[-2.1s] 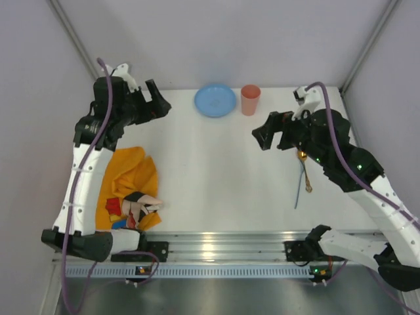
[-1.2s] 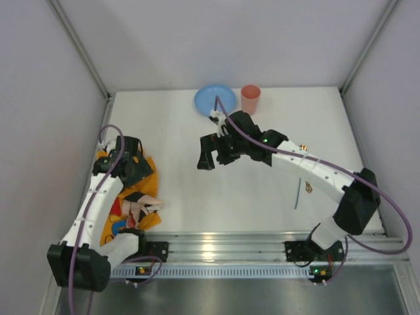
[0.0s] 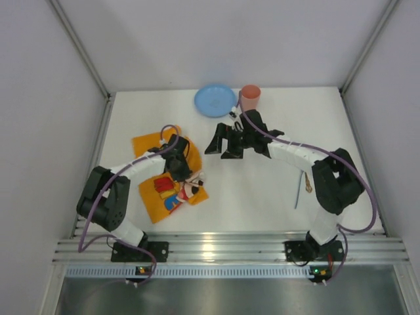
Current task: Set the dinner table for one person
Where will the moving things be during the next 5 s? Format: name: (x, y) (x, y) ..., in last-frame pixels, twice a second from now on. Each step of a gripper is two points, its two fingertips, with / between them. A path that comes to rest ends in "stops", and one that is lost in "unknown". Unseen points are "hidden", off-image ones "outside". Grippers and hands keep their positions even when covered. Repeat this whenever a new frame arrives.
orange Mickey Mouse placemat: (169, 174) (184, 170) (184, 171) (185, 171) (194, 172) (204, 172) (212, 172) (220, 176) stops
robot's left gripper: (188, 179)/(188, 179) (195, 185)/(195, 185) (196, 186)/(196, 186) (193, 186)/(197, 185) (149, 154)/(171, 145) (166, 177)/(181, 171) (194, 173)/(194, 173) (162, 170)/(162, 170) (157, 174)/(161, 172) (147, 156)/(166, 147) (150, 173)/(169, 163)
robot's right gripper: (205, 153)/(220, 157) (213, 153)/(231, 156) (217, 161)/(233, 166) (213, 168)/(213, 168) (225, 162)/(226, 162) (230, 164)/(230, 164) (238, 164)/(238, 164) (289, 159)/(289, 159) (277, 142)/(283, 143) (272, 111)/(287, 116) (256, 93)/(268, 100)

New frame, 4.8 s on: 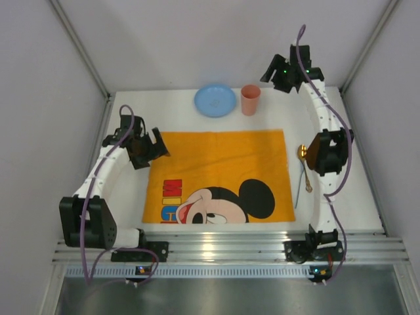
blue plate: (215, 100) (215, 100) (215, 100) (215, 100) (215, 100) (215, 100) (215, 100) (215, 101) (211, 103) (210, 104) (212, 133)
pink cup: (250, 100) (253, 100) (262, 101) (270, 132) (274, 136) (275, 142) stops
robot's left gripper: (150, 165)/(169, 155) (149, 180)/(168, 170) (154, 166)/(172, 156) (189, 131)/(207, 124) (195, 122)/(211, 112) (197, 119)/(210, 110) (198, 115)/(206, 109) (200, 114)/(201, 113) (196, 113)/(196, 113) (190, 103)/(190, 103) (194, 173)/(194, 173)
robot's right gripper: (261, 81)/(273, 87) (258, 99)/(265, 103) (272, 101)/(272, 101) (283, 127)/(284, 127) (285, 134)/(285, 134) (276, 134)/(290, 137) (275, 134)/(289, 137) (278, 135)/(292, 137) (279, 139)/(293, 142) (297, 140)/(315, 147) (294, 168)/(312, 178)

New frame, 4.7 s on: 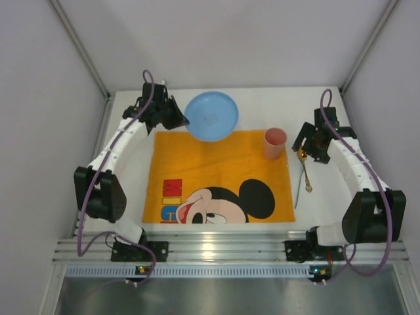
blue plate: (211, 116) (213, 147) (214, 177) (215, 192) stops
blue metal fork: (300, 183) (300, 183) (300, 183) (305, 172) (288, 147) (240, 132) (228, 129) (225, 124) (219, 125) (207, 134) (193, 157)
gold spoon: (305, 168) (309, 168) (313, 169) (321, 168) (325, 168) (325, 168) hidden hidden hidden hidden (325, 168)
robot's left gripper: (188, 123)/(188, 123) (191, 188)/(196, 187) (182, 187)/(201, 181) (181, 182)/(201, 176) (206, 166)/(220, 159) (227, 130)/(232, 122) (227, 125)/(230, 118) (213, 121)/(216, 116) (225, 118)/(228, 113) (226, 116)/(226, 116) (203, 150)/(203, 150)
robot's right gripper: (297, 151)/(315, 160) (293, 180)/(308, 188) (295, 188)/(301, 191) (300, 188)/(301, 188) (299, 137)/(299, 137) (234, 144)/(234, 144) (225, 139)/(225, 139) (224, 131)/(224, 131) (217, 133)/(217, 133) (224, 122)/(233, 128) (320, 129)/(339, 145)

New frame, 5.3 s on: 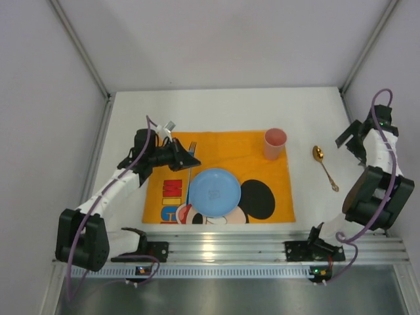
blue metal fork: (190, 173) (188, 175) (188, 177) (189, 176) (188, 174) (187, 172) (186, 171) (182, 177) (177, 187) (172, 196) (171, 196)
gold spoon: (325, 168) (325, 168) (323, 169) (321, 170) (320, 170) (320, 169) (317, 166) (313, 164) (311, 163) (308, 161) (306, 153)
robot's left gripper: (200, 162)/(200, 162) (199, 164)/(199, 164) (198, 167)/(199, 167) (200, 166)/(200, 166) (199, 164)/(199, 164) (197, 161)/(197, 161) (197, 161)/(197, 161) (184, 177)/(184, 177) (174, 188)/(174, 188) (166, 187)/(183, 177) (153, 174)/(172, 163)
robot's right gripper: (340, 148)/(359, 163) (317, 161)/(332, 174) (316, 157)/(328, 168) (313, 163)/(322, 170) (318, 169)/(327, 172) (320, 169)/(329, 172) (317, 166)/(325, 168) (312, 163)/(318, 164) (313, 163)/(313, 163) (308, 161)/(308, 161) (309, 152)/(309, 152)

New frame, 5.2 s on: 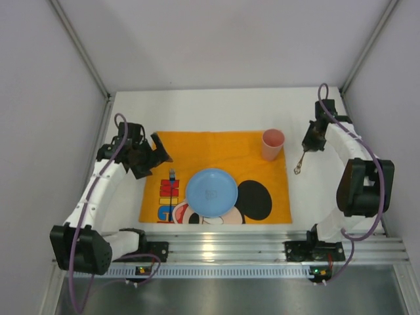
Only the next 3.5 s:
gold spoon: (305, 150) (293, 162) (280, 194) (263, 195) (258, 188) stops
robot's left gripper: (152, 173)/(171, 160) (144, 183)/(164, 172) (143, 185)/(163, 174) (141, 188)/(162, 177) (141, 189)/(162, 177) (144, 186)/(164, 175) (147, 173)/(167, 163) (146, 157)/(167, 148)
robot's right gripper: (306, 150)/(306, 150) (300, 148)/(300, 148) (281, 200)/(281, 200) (264, 195)/(264, 195) (255, 184)/(263, 185) (257, 172)/(273, 174) (265, 175)/(285, 172) (283, 194)/(302, 191)

